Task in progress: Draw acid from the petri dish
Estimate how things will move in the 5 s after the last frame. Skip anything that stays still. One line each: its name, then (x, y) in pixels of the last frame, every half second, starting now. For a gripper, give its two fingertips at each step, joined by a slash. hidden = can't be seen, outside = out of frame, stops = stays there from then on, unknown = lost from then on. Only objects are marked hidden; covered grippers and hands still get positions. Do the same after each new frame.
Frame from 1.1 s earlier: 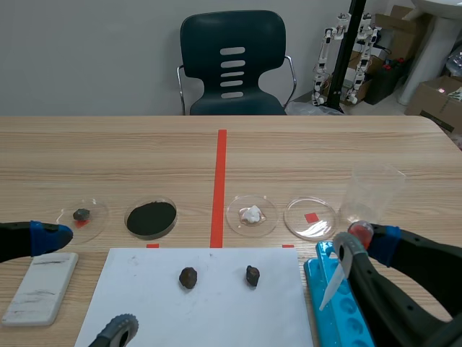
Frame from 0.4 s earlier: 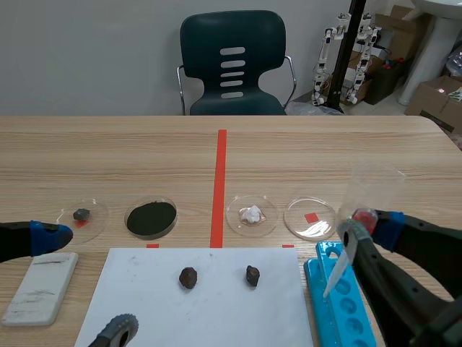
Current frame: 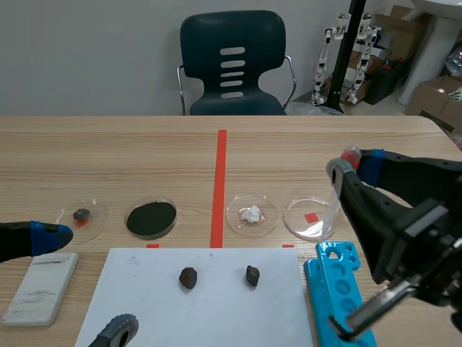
clear plastic dropper with red bulb: (339, 188) (334, 138) (327, 141) (319, 156) (311, 164) (302, 174) (306, 186) (311, 189) (317, 189) stops
robot's right gripper: (340, 170)/(349, 164) (339, 96)/(346, 93) (315, 113)/(321, 110) (320, 139)/(326, 138) (309, 147)/(315, 145) (296, 153)/(302, 151) (301, 171)/(307, 169) (314, 170)/(320, 168) (318, 172)/(324, 169) stops

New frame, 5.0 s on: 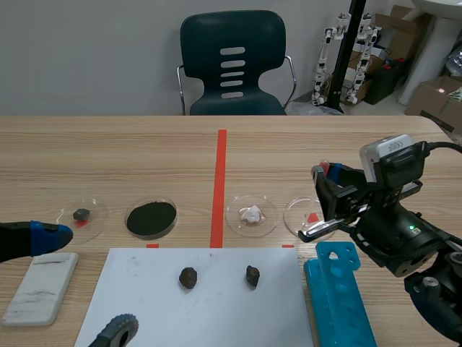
clear plastic dropper with red bulb: (317, 189) (317, 189) (317, 189) (318, 190) (327, 195) (342, 207) (358, 218) (357, 246) stops
robot's right gripper: (318, 171)/(324, 169) (316, 173)/(325, 170) (316, 173)/(325, 170) (316, 173)/(325, 170) (328, 144)/(337, 141) (342, 129)/(354, 123) (358, 198)/(372, 188) (357, 230)/(372, 217) stops

